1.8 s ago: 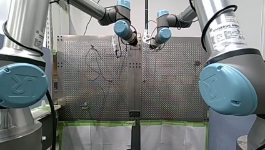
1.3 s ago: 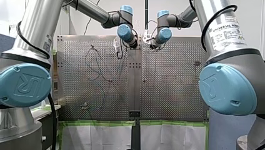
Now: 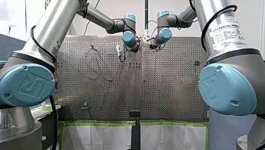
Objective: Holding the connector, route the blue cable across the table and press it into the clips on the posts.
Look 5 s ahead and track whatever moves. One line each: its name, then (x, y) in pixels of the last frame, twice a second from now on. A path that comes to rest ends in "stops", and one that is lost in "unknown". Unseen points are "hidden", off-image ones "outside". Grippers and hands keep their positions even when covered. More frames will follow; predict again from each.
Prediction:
robot's left gripper: (136, 48) (137, 47) (136, 48) (136, 55) (136, 63) (138, 79) (139, 78) (141, 81) (140, 83) (141, 81) (138, 82)
robot's right gripper: (151, 46) (151, 46) (151, 46) (149, 50) (151, 59) (154, 68) (155, 72) (157, 79) (157, 80) stops

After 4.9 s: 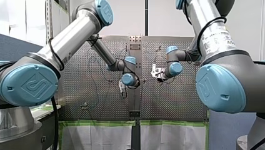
robot's left gripper: (138, 82) (138, 80) (139, 82) (137, 82) (142, 81) (151, 78) (155, 82) (157, 75) (155, 81) (155, 86) (155, 85)
robot's right gripper: (159, 79) (161, 80) (161, 80) (162, 79) (164, 79) (166, 79) (170, 79) stops

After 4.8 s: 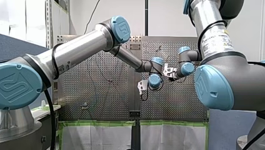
blue cable with connector: (113, 75) (113, 75) (113, 73) (114, 72) (115, 70) stops
robot's left gripper: (155, 85) (155, 83) (156, 74) (156, 64) (156, 51) (155, 50) (151, 52) (149, 51) (150, 51) (152, 53) (153, 51)
robot's right gripper: (170, 78) (170, 78) (170, 70) (170, 54) (169, 49) (169, 46) (170, 47) stops

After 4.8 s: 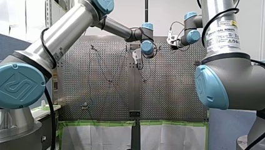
robot's left gripper: (151, 53) (154, 47) (146, 40) (142, 41) (139, 48) (137, 55) (134, 61) (130, 68) (126, 73) (120, 78) (120, 78)

